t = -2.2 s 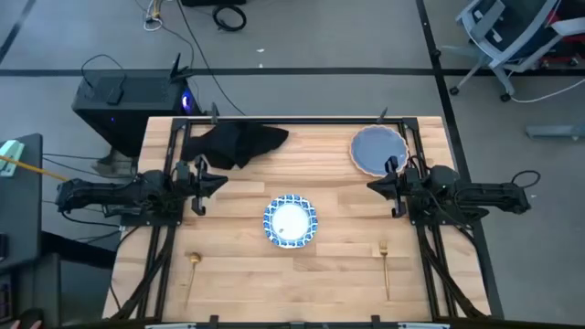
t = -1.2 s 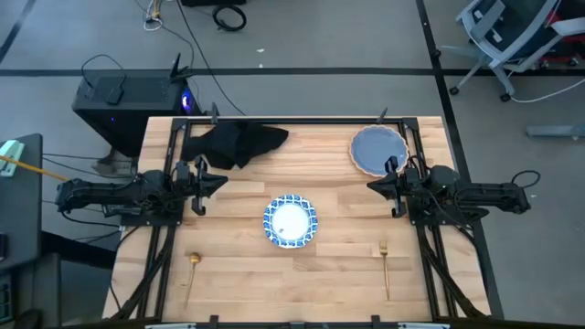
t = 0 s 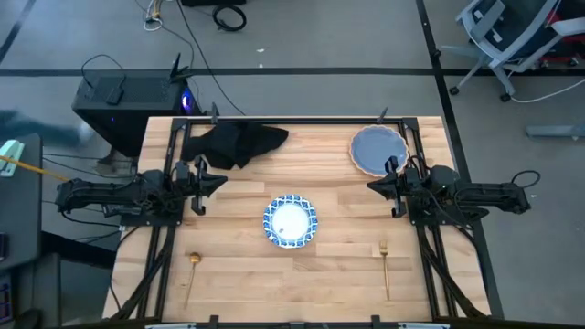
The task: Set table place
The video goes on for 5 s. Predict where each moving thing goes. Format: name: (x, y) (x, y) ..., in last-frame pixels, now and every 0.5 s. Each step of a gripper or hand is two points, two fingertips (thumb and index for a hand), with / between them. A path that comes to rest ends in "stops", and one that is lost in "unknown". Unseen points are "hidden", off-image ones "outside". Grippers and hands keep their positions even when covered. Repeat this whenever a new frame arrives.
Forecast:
hand on the left: outside outside outside outside outside outside (302, 19)/(297, 28) (308, 25)/(303, 33) (340, 27)/(335, 37) (324, 27)/(323, 34) (291, 16)/(288, 25)
hand on the right: outside outside outside outside outside outside outside (376, 18)/(381, 27) (423, 29)/(429, 35) outside outside
robot's left gripper: (228, 178)/(228, 179) (230, 175)/(230, 176) (230, 174)/(230, 175) (230, 174)/(230, 174) (227, 172)/(227, 172) (219, 180)/(219, 180) (205, 220)/(205, 220) (189, 245)/(189, 246) (185, 262)/(189, 264) (184, 264)/(193, 270) (189, 267)/(198, 272)

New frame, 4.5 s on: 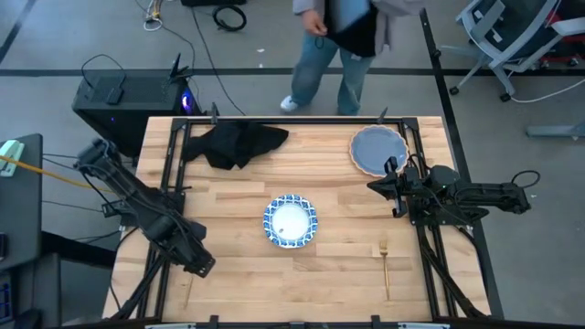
gold spoon: (191, 277) (191, 277) (191, 277) (190, 277) (189, 276) (188, 276) (188, 276) (187, 277) (187, 277) (195, 277) (207, 258)
hand on the left: (324, 27)/(323, 34) (291, 16)/(288, 25) (272, 19)/(269, 25) (265, 26)/(262, 32) (261, 34)/(258, 41) (255, 35)/(252, 43) (265, 27)/(261, 36) (300, 9)/(294, 15) outside outside outside
hand on the right: outside outside (282, 69)/(282, 77) (299, 65)/(301, 72) (319, 58)/(325, 65) outside outside (341, 49)/(346, 55) (277, 16)/(279, 24) (324, 35)/(331, 41) (290, 29)/(296, 34)
robot's left gripper: (184, 264)/(193, 270) (189, 267)/(198, 272) (189, 269)/(197, 273) (194, 274)/(201, 278) (189, 269)/(196, 272) (187, 265)/(193, 268) (189, 266)/(192, 267) (191, 266)/(191, 266) (192, 268)/(193, 268) (199, 266)/(200, 267) (210, 259)/(210, 259)

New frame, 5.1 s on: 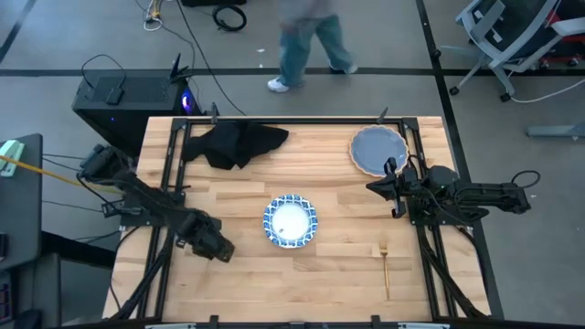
gold spoon: (209, 254) (225, 224) (241, 216) (246, 215) stops
hand on the right: (283, 28)/(289, 33) outside outside (119, 5)/(127, 10) (112, 12)/(122, 17) outside outside outside outside outside outside
robot's left gripper: (212, 256)/(212, 256) (225, 234)/(225, 234) (242, 208)/(243, 208) (248, 208)/(248, 208) (247, 207)/(249, 207) (247, 207)/(250, 207) (247, 206)/(253, 206) (249, 203)/(255, 203) (250, 194)/(254, 195) stops
robot's right gripper: (366, 185)/(366, 185) (366, 186)/(366, 185) (366, 186)/(366, 185) (365, 186)/(365, 186) (365, 186)/(365, 186) (365, 186)/(365, 186) (367, 185)/(367, 184) (378, 178)/(378, 178) (355, 175)/(355, 175) (329, 187)/(329, 187) (312, 192)/(313, 190)

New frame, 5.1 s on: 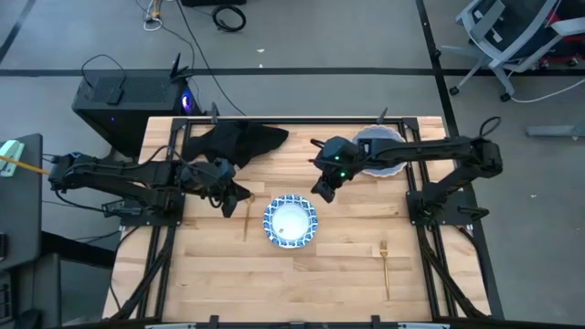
blue and white patterned bowl: (290, 221) (290, 221) (290, 221) (290, 221) (288, 224) (293, 199) (300, 167) (313, 148) stops
robot's right gripper: (311, 192)/(312, 190) (309, 194)/(313, 191) (305, 200)/(308, 197) (303, 202)/(306, 199) (301, 207)/(304, 204) (301, 203)/(301, 203) (310, 159)/(310, 159) (333, 137)/(333, 137) (334, 140)/(335, 140) (334, 140)/(336, 140) (338, 134)/(344, 133)

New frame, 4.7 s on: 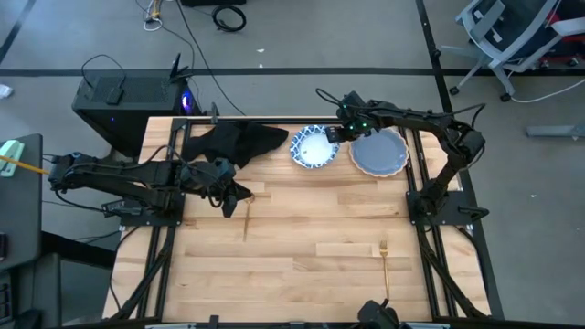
hand on the left: outside outside (75, 31)/(72, 37) outside (198, 36)/(194, 43) (282, 39)/(277, 47) outside outside outside outside outside
robot's right gripper: (333, 140)/(337, 140) (347, 123)/(352, 122) (366, 149)/(370, 145) (366, 166)/(371, 162) (361, 172)/(365, 168) (364, 174)/(368, 169) (363, 173)/(367, 168) (364, 168)/(365, 167) (364, 168)/(364, 167) (369, 164)/(369, 164) (372, 165)/(372, 165)

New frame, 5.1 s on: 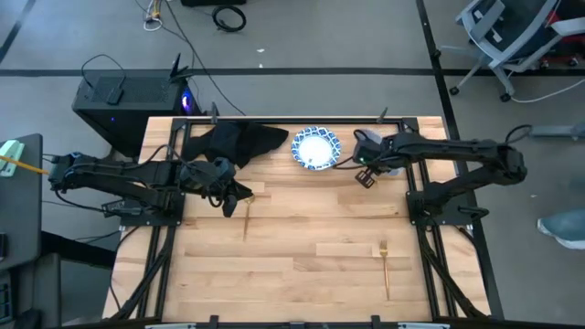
grey-blue scalloped plate: (378, 153) (355, 175) (332, 198) (312, 207) (293, 211) stops
robot's right gripper: (372, 164)/(372, 164) (360, 171)/(360, 171) (342, 203)/(342, 203) (315, 232)/(315, 232) (303, 237)/(303, 237) (301, 235)/(301, 234) (300, 235)/(300, 234) (300, 238)/(300, 234) (297, 221)/(298, 217) (311, 176)/(314, 170) (316, 168)/(320, 161)

